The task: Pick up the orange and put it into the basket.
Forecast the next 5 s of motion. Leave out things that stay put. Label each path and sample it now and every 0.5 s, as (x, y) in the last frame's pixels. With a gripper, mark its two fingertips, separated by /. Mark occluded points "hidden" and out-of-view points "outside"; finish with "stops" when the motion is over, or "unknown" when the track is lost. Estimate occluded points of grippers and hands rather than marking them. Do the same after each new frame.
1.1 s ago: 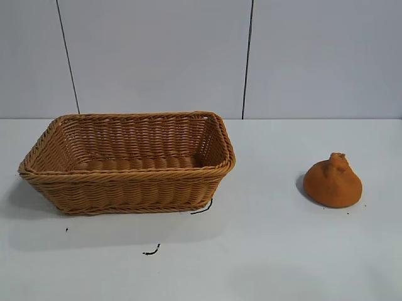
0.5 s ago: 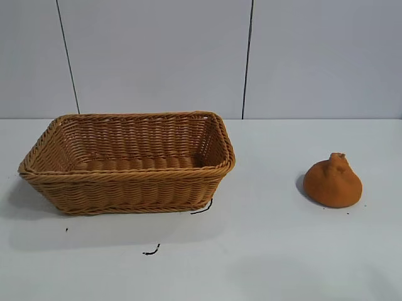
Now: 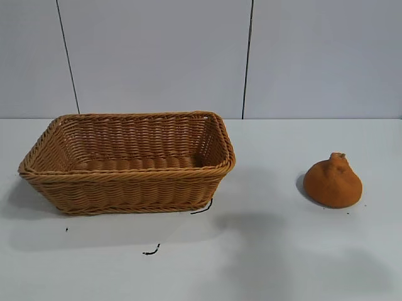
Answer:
orange with knobby top: (333, 182) (333, 182) (333, 182) (334, 183) (336, 145) (327, 77) (249, 76) (141, 117) (142, 161) (139, 164) (139, 164)
black robot gripper: outside (361, 104)/(398, 108) (317, 142)/(376, 146) (306, 182)/(359, 185) (322, 147)/(354, 141) (319, 77)/(339, 67) (241, 77)/(260, 67) (134, 120)/(151, 109) (122, 146)/(164, 139) (175, 89)/(226, 83) (263, 68)/(312, 67)

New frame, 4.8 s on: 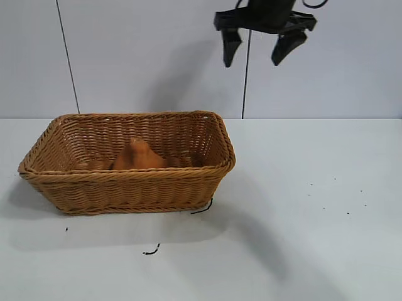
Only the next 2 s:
black robot gripper: (227, 66)/(276, 65) (301, 72)/(350, 72) (338, 128)/(395, 125) outside outside

